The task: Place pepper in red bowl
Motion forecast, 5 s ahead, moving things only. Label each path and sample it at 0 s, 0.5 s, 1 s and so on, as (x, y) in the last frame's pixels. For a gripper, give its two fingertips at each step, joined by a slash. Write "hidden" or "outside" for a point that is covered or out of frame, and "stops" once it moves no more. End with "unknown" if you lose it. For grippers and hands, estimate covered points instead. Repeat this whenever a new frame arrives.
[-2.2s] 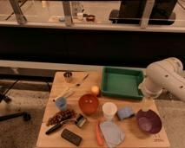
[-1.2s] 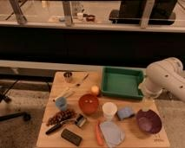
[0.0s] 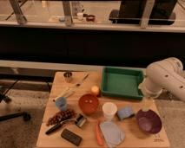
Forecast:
robot's right gripper: (145, 108)/(139, 87) (145, 108)/(139, 87) (145, 108)/(139, 87) (145, 108)/(139, 87) (145, 108)/(139, 87) (145, 110)/(139, 89) (145, 113)/(138, 92) (146, 119)/(136, 97) (144, 126)/(133, 103) (143, 131)/(133, 107) (143, 137)/(134, 112)

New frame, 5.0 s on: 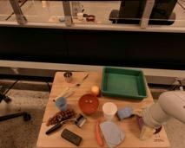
robot's right gripper: (143, 137)/(134, 112) (141, 145)/(133, 118) outside/(131, 125) outside/(124, 132) outside/(119, 133) outside/(114, 132) outside/(110, 132) outside/(108, 134) outside/(106, 132) outside/(104, 131) outside/(102, 130)

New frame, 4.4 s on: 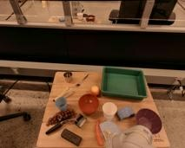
orange-red chili pepper: (99, 134) (99, 134) (99, 134) (99, 134) (99, 134) (99, 134) (99, 134) (97, 134) (96, 134) (95, 135) (93, 137)
robot's right gripper: outside/(104, 131) outside/(102, 131) outside/(100, 130) outside/(98, 129) outside/(98, 128) outside/(99, 126) outside/(100, 126) (92, 146)/(100, 126) (93, 144)/(98, 129) (94, 141)/(97, 132) (95, 137)/(96, 136)

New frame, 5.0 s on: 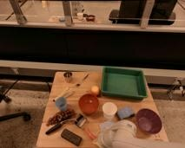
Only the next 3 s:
orange-red chili pepper: (93, 137) (93, 137) (92, 137) (92, 137) (90, 136) (85, 131) (83, 126)
robot's right gripper: (95, 137)/(96, 136) (95, 138)/(96, 136) (95, 138)/(96, 136) (95, 137)/(96, 135) (94, 136)/(94, 135) (89, 133)/(90, 131) (87, 126)/(87, 125)

